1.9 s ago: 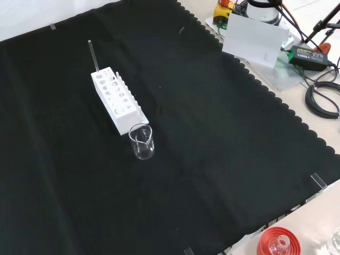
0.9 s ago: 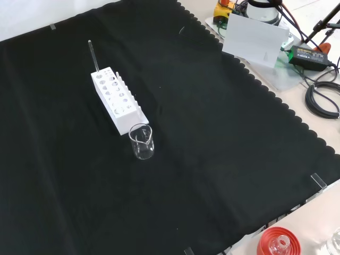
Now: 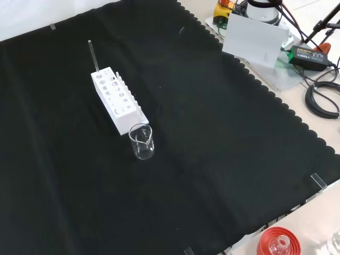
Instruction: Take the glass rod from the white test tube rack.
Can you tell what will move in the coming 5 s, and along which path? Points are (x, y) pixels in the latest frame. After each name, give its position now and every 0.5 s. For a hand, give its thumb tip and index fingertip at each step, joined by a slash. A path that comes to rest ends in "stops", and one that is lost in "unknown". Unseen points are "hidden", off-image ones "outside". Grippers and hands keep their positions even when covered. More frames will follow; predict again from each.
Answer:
white and black robot hand: outside outside outside (71, 7)/(104, 13) (72, 17)/(103, 21) (72, 23)/(101, 26) (72, 29)/(100, 30) (72, 34)/(99, 34) (73, 40)/(98, 40) (76, 45)/(99, 44) (80, 49)/(99, 47)

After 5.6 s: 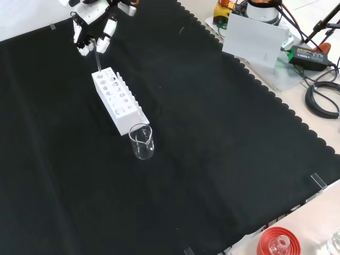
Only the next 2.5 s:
glass rod: (99, 64) (99, 64) (100, 63) (98, 60) (94, 49) (94, 43)
white and black robot hand: (84, 54)/(100, 51) (88, 53)/(100, 51) (91, 53)/(100, 51) (89, 49)/(97, 48) (86, 37)/(95, 36) (86, 30)/(95, 29)

